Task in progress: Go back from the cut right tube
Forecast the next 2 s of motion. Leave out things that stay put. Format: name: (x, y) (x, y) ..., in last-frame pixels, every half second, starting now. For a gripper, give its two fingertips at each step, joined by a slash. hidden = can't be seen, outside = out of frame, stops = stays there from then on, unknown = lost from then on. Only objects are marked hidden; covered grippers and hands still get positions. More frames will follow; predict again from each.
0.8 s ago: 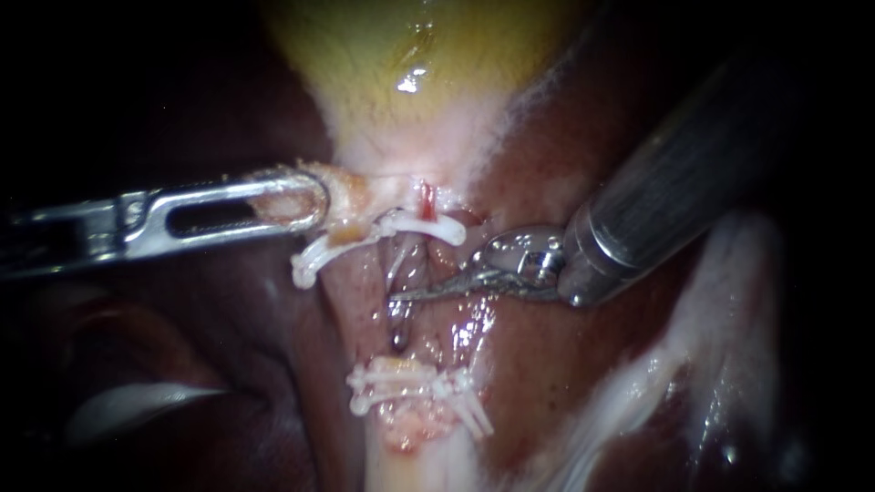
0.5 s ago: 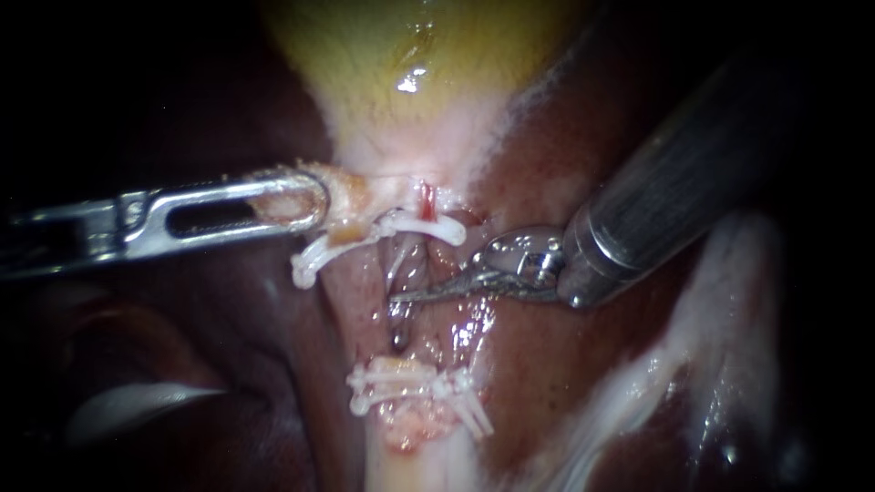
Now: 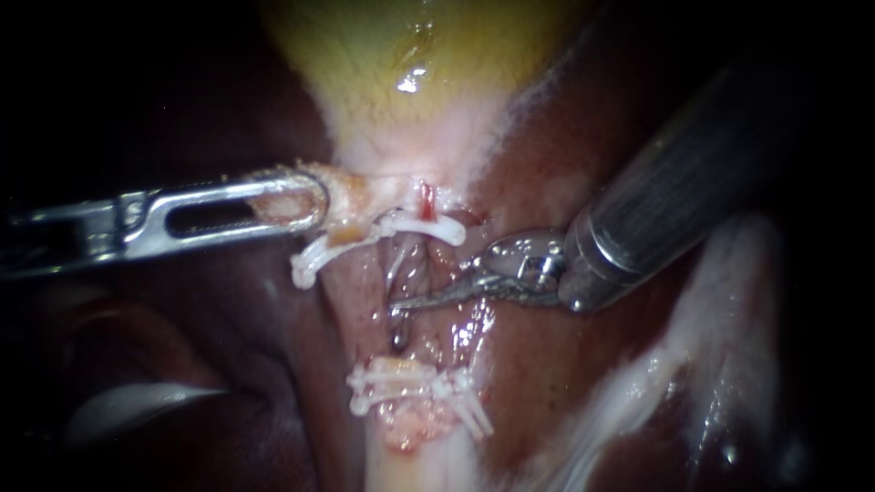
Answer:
right gripper: (391, 305)/(391, 309) (396, 299)/(403, 351) (448, 282)/(455, 342) (500, 264)/(506, 332) (552, 246)/(558, 323)

